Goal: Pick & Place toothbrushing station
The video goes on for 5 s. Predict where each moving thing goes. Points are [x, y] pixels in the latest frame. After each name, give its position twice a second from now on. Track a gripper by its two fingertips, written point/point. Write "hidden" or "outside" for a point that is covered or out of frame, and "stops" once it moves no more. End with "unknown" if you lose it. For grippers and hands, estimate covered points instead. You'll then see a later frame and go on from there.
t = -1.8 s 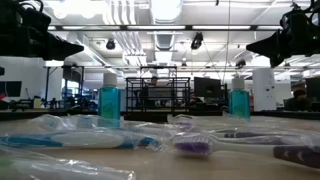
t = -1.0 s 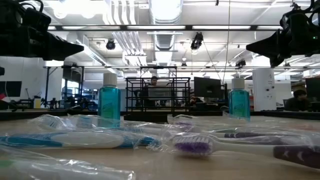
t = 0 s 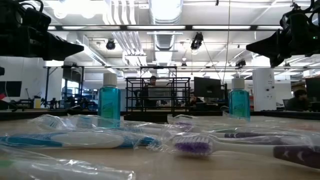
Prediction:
robot's left gripper: [80, 52]/[80, 52] [80, 52]/[79, 52] [80, 52]/[79, 52] [80, 52]/[80, 52] [80, 52]/[80, 52] [80, 52]/[79, 52] [81, 40]/[80, 40] [83, 35]/[83, 35] [83, 36]/[83, 36] [84, 45]/[84, 45] [84, 46]/[83, 46]
robot's right gripper: [246, 48]/[246, 48] [246, 48]/[246, 48] [246, 48]/[246, 48] [246, 48]/[246, 48] [246, 48]/[246, 48] [246, 48]/[246, 48] [246, 48]/[246, 48] [246, 45]/[246, 45] [240, 29]/[240, 29] [246, 47]/[248, 50] [228, 44]/[223, 48]

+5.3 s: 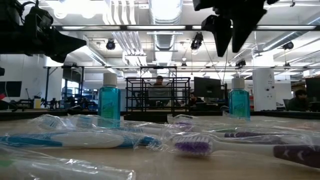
blue mouthwash bottle with white cap: [239, 102] [239, 102] [239, 102] [239, 102] [239, 102] [261, 116] [265, 119] stops
robot's right gripper: [236, 53]/[221, 57] [245, 67]/[225, 70] [246, 78]/[227, 79] [246, 84]/[230, 85] [238, 85]/[232, 85] [225, 63]/[225, 63] [254, 73]/[253, 73] [271, 88]/[249, 88] [280, 110]/[250, 110] [288, 125]/[262, 126] [279, 128]/[265, 128]

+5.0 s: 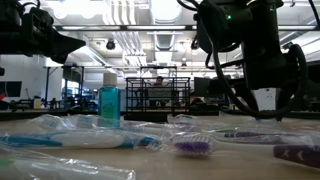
blue mouthwash bottle with white cap: [266, 118] [258, 109] [211, 53] [169, 17] [155, 50] [151, 58] [150, 53] [186, 41] [207, 65] [210, 93] [206, 100]
robot's left gripper: [83, 46]/[82, 46] [83, 46]/[82, 46] [83, 46]/[82, 46] [83, 46]/[82, 45] [83, 46]/[82, 45] [83, 46]/[82, 45] [82, 37]/[82, 37] stops
robot's right gripper: [279, 128]/[265, 128] [258, 110]/[248, 110] outside [168, 4]/[167, 7] [148, 40]/[148, 42] [147, 46]/[148, 48] [145, 37]/[146, 39] [183, 16]/[183, 20] [204, 47]/[204, 49] [204, 76]/[204, 77] [198, 88]/[199, 89]

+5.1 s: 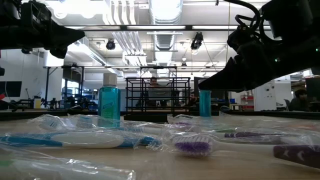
robot's right gripper: [199, 88]/[199, 89] [199, 89]/[200, 90] [198, 87]/[199, 89] [199, 78]/[200, 81] [211, 37]/[210, 44] [215, 33]/[213, 40] [206, 47]/[204, 53] [204, 66]/[203, 71] [203, 75]/[203, 79] [204, 80]/[204, 83] [203, 83]/[203, 86]

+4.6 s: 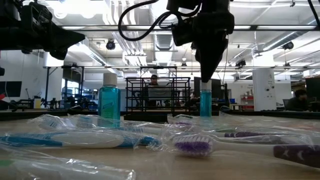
blue mouthwash bottle with white cap: [206, 100] [206, 100] [206, 100] [205, 100] [200, 93] [182, 58] [166, 32] [163, 44] [160, 56] [159, 61] [157, 66]
robot's right gripper: [204, 82]/[204, 85] [203, 83]/[203, 86] [205, 85]/[204, 87] [205, 89]/[205, 90] [203, 83]/[203, 84] [185, 39]/[185, 44] [173, 19]/[171, 22] [172, 27]/[168, 27] [167, 46]/[162, 45] [167, 56]/[161, 55] [165, 56]/[159, 54]

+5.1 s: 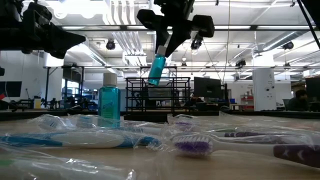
blue mouthwash bottle with white cap: [157, 67] [156, 76] [155, 85] [154, 93] [155, 97] stops
robot's left gripper: [83, 42]/[83, 41] [83, 42]/[83, 42] [83, 43]/[83, 42] [83, 44]/[83, 44] [83, 44]/[83, 44] [83, 45]/[83, 44] [83, 43]/[83, 43] [83, 43]/[83, 43] [84, 43]/[84, 43] [93, 25]/[93, 25] [105, 39]/[104, 37]
robot's right gripper: [165, 55]/[159, 54] [164, 61]/[158, 59] [162, 74]/[155, 73] [161, 80]/[154, 79] [163, 84]/[153, 83] [161, 80]/[150, 79] [152, 18]/[145, 22] outside outside [221, 5]/[221, 5] [221, 11]/[221, 11]

